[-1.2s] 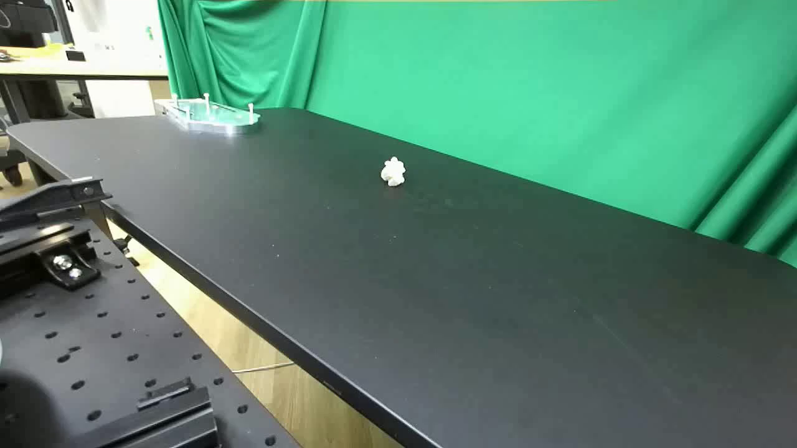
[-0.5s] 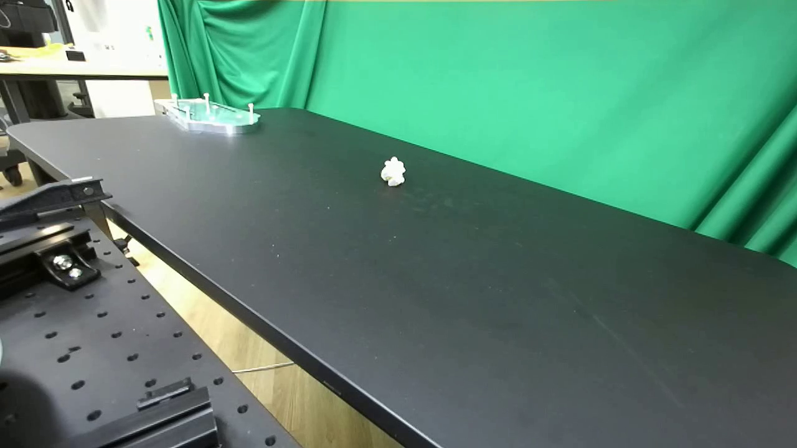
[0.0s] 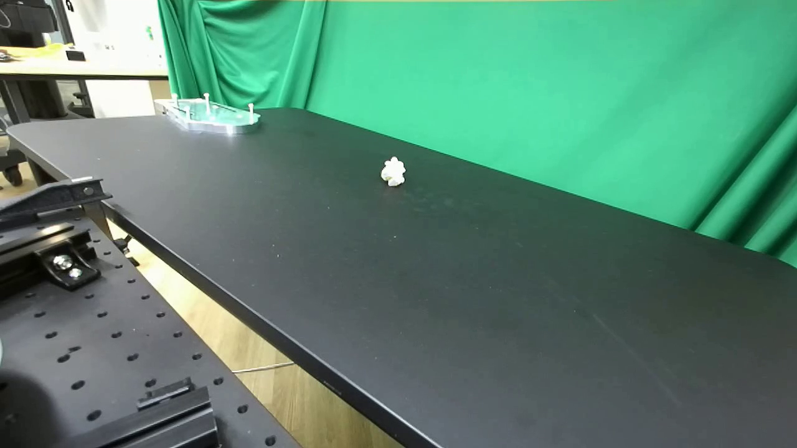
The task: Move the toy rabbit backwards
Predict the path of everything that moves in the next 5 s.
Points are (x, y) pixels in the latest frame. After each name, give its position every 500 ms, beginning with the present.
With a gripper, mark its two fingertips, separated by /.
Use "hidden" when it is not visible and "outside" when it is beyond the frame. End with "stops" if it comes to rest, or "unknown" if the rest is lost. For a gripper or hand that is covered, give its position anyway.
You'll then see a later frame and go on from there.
gripper: outside outside outside outside (452, 12)/(399, 16) (453, 79)/(406, 79) (433, 117)/(390, 114) (426, 146)/(383, 142) (425, 150)/(382, 146) (420, 180)/(382, 172) (416, 178)/(398, 174)

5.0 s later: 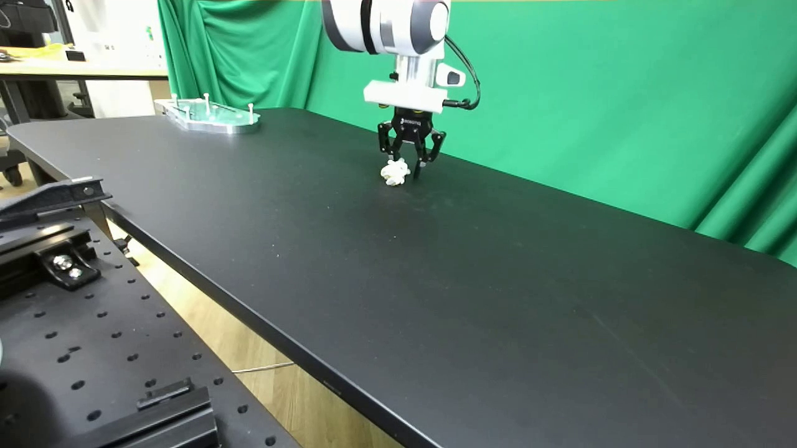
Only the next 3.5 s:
white toy rabbit: (395, 172) (395, 167) (391, 158) (393, 169) (395, 180) (385, 195) (374, 207) (374, 207)
gripper: (416, 178)/(398, 174) (396, 172)/(392, 171) (396, 168)/(392, 167) (405, 184)/(401, 183) (410, 189)/(405, 188) (413, 200)/(402, 197) (422, 192)/(391, 184) (417, 150)/(373, 147)

